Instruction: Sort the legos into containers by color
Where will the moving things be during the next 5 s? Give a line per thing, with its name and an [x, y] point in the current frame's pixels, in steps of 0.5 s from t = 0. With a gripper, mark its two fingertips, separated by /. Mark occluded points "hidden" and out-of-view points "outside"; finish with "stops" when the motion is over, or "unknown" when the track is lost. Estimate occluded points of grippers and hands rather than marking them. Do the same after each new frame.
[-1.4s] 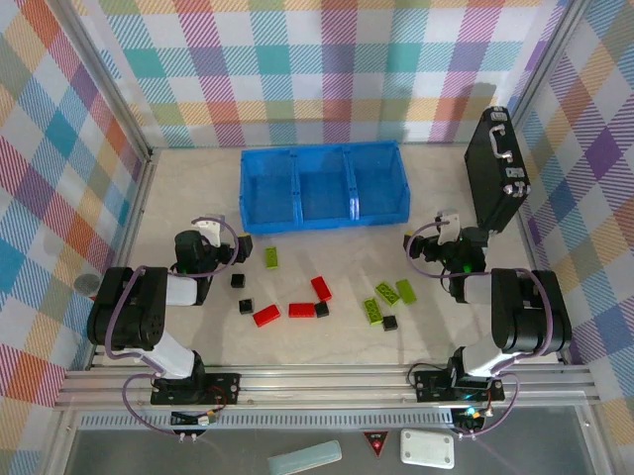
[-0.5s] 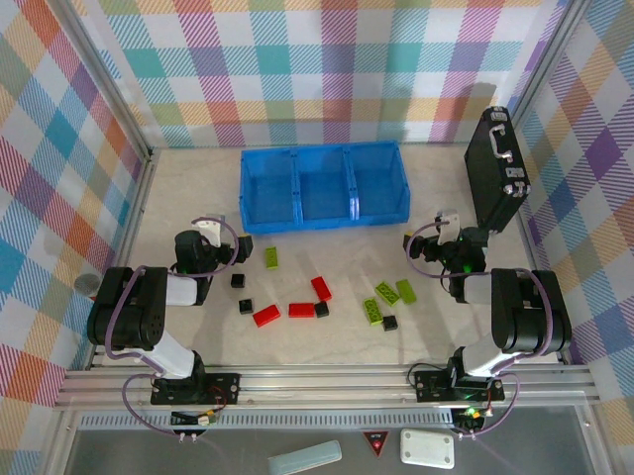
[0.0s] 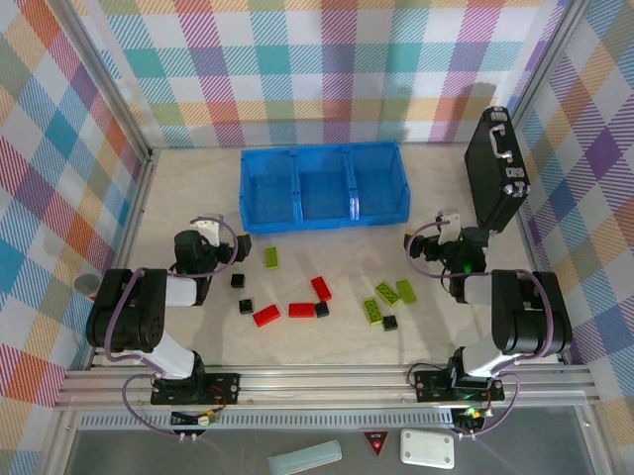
robot's left gripper: [214, 231]/[244, 233] [209, 220]/[239, 221] [203, 225]/[234, 219] [201, 227]/[232, 218] [198, 233]/[232, 231] [192, 234]/[226, 232] [186, 232]/[222, 229] stops
robot's right gripper: [409, 232]/[438, 226] [412, 226]/[441, 222] [406, 231]/[432, 231] [383, 252]/[406, 252] [383, 280]/[401, 278] [377, 285]/[395, 278] [373, 291]/[389, 281] [347, 282]/[362, 273] [307, 282]/[327, 275] [311, 286]/[328, 279] [314, 289]/[327, 283]

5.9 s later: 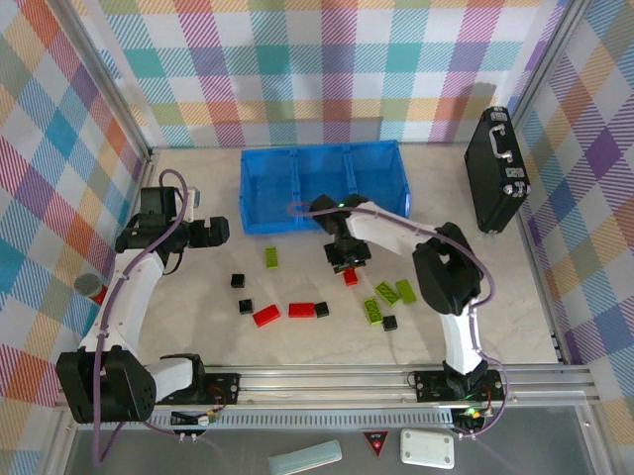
red rectangular lego brick: [349, 274] [380, 235] [380, 206] [380, 203] [380, 211] [369, 209] [362, 209] [362, 212] [362, 212] [362, 212] hidden
robot's right gripper: [344, 270]/[354, 267] [375, 231]/[386, 230] [376, 195]/[385, 194] [376, 201]/[385, 200] [377, 212]/[386, 211] [363, 204]/[372, 205] [356, 205]/[366, 207] [355, 209]/[367, 213] [358, 205]/[372, 209] [368, 230]/[383, 230] [374, 275]/[389, 269]

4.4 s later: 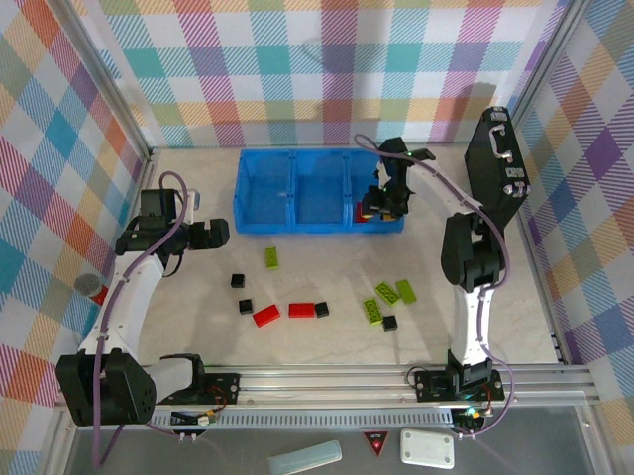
lime green lego brick: [387, 294] [387, 294] [387, 294] [387, 294] [386, 294] [386, 294] [386, 294] [385, 294] [372, 277] [343, 243] [330, 219]
robot's right gripper: [366, 216]/[381, 218] [372, 262]/[389, 258] [370, 288]/[384, 280] [373, 293]/[386, 284] [375, 289]/[389, 280] [375, 279]/[394, 277] [372, 286]/[393, 283] [377, 288]/[389, 286] [373, 274]/[384, 273] [337, 240]/[349, 239] [323, 210]/[333, 209]

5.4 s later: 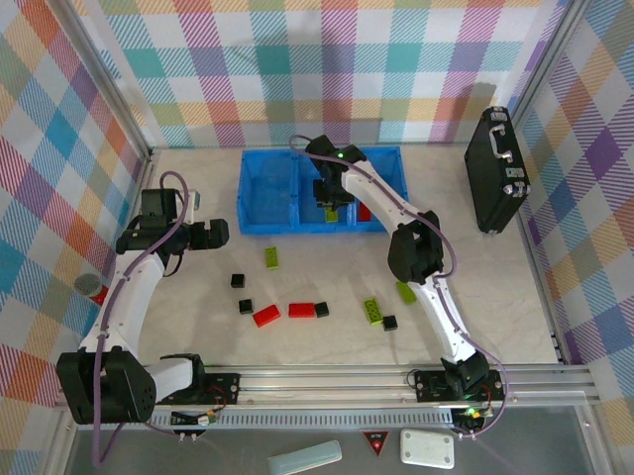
robot's left gripper: [185, 233]/[220, 231] [185, 233]/[220, 231] [185, 233]/[221, 230] [185, 234]/[221, 229] [183, 234]/[216, 225] [207, 258]/[237, 251] [222, 274]/[247, 271] [228, 280]/[247, 279] [231, 284]/[245, 283] [233, 280]/[244, 280] [246, 247]/[256, 246]
robot's right gripper: [327, 203]/[338, 203] [330, 209]/[340, 208] [327, 209]/[341, 208] [327, 200]/[342, 199] [330, 216]/[346, 214] [343, 236]/[359, 234] [351, 246]/[367, 245] [356, 250]/[373, 248] [358, 251]/[374, 249] [362, 251]/[378, 249] [373, 265]/[390, 263]

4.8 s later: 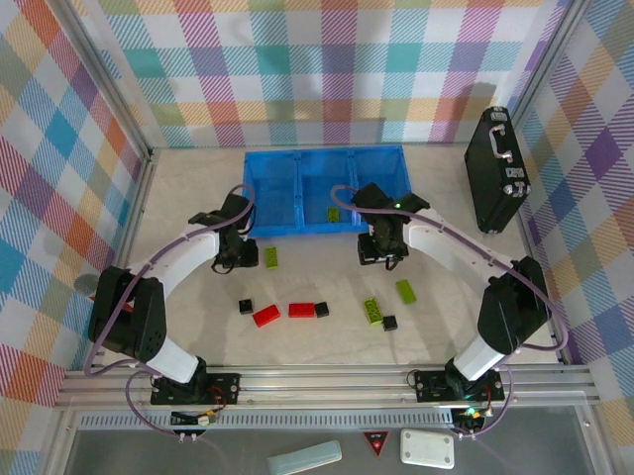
robot's left gripper: [241, 262]/[251, 262] [254, 230]/[264, 229] [269, 212]/[278, 211] [272, 196]/[281, 195] [268, 194]/[277, 193] [267, 193]/[280, 192] [265, 181]/[279, 180] [254, 207]/[268, 206] [231, 224]/[246, 224] [225, 242]/[240, 242] [225, 240]/[240, 240]
robot's right gripper: [368, 259]/[385, 257] [379, 272]/[397, 271] [385, 279]/[403, 278] [390, 281]/[408, 281] [393, 287]/[411, 286] [393, 287]/[411, 286] [391, 286]/[409, 286] [387, 291]/[405, 291] [387, 303]/[405, 303] [387, 324]/[405, 324] [382, 328]/[399, 328]

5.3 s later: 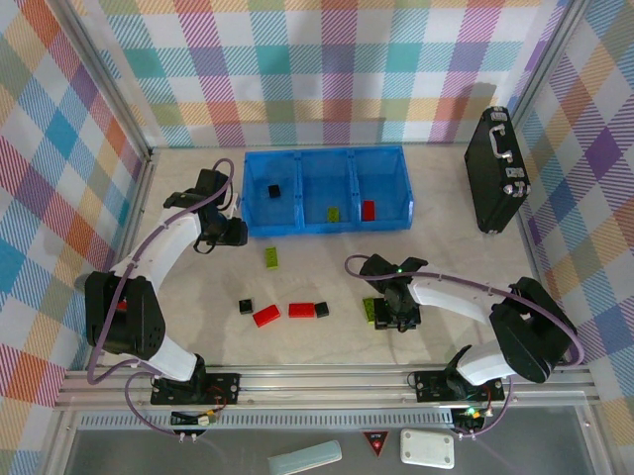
robot's left gripper: [226, 239]/[240, 239] [226, 239]/[240, 239] [224, 240]/[238, 240] [221, 238]/[235, 238] [221, 237]/[234, 236] [220, 233]/[233, 232] [221, 233]/[234, 232] [222, 233]/[235, 232] [222, 233]/[236, 232] [222, 235]/[236, 234] [215, 235]/[229, 233]
robot's right gripper: [383, 326]/[400, 326] [388, 324]/[400, 324] [387, 315]/[397, 315] [357, 281]/[368, 280] [309, 253]/[319, 251] [276, 231]/[285, 228] [261, 222]/[269, 219] [259, 223]/[269, 220] [260, 225]/[271, 221] [264, 223]/[277, 219] [262, 248]/[279, 245]

